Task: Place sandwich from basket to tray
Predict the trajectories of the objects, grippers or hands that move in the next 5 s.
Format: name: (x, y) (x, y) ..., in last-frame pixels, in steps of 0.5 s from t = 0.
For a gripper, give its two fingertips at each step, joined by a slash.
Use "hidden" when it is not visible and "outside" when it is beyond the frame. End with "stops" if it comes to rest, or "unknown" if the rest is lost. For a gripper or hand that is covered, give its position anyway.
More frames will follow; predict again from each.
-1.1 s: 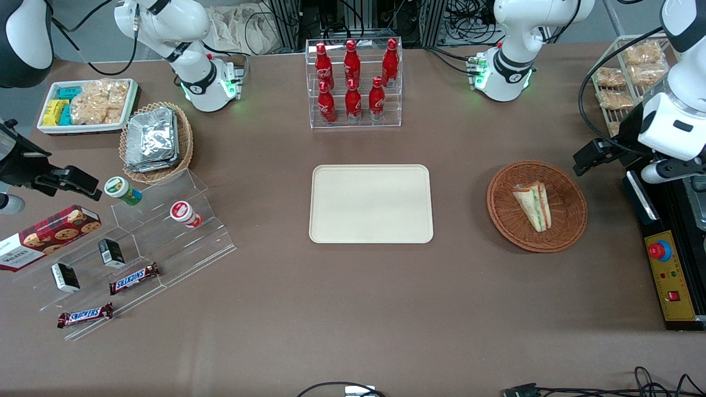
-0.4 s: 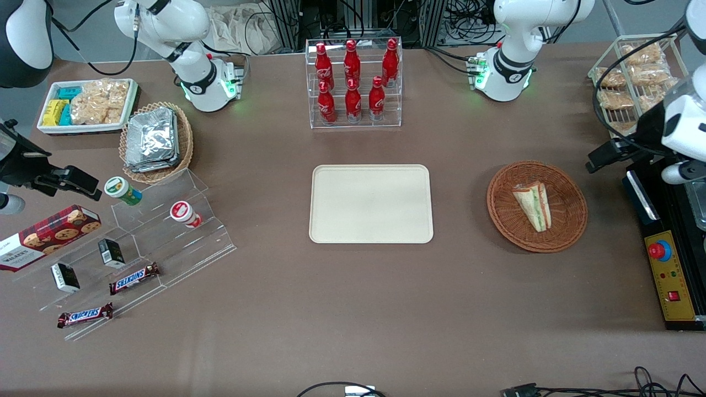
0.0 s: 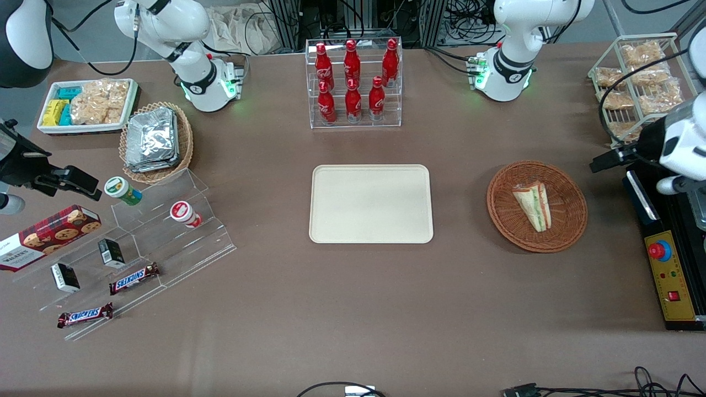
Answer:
wrapped triangular sandwich: (534, 205) (534, 205) (534, 205) (534, 205) (535, 205) (550, 197) (582, 165) (507, 157) (473, 172) (438, 187) (419, 199)
gripper: (594, 169)/(630, 157) (558, 190)/(587, 178) (527, 205)/(553, 193) (517, 200)/(543, 190) (524, 198)/(536, 194) (543, 187)/(551, 184) (584, 148)/(592, 146) (494, 133)/(503, 133) (428, 132)/(437, 132) (417, 162)/(424, 162) (415, 184)/(421, 185)

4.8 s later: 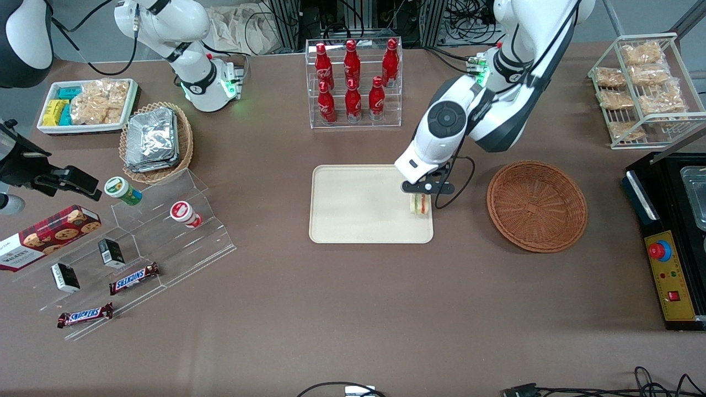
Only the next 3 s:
gripper: (416, 176)/(422, 176) (413, 189)/(419, 190) (411, 193)/(430, 194) (418, 191)/(450, 189) (503, 177)/(545, 172) (572, 177)/(616, 171) (585, 178)/(630, 171)

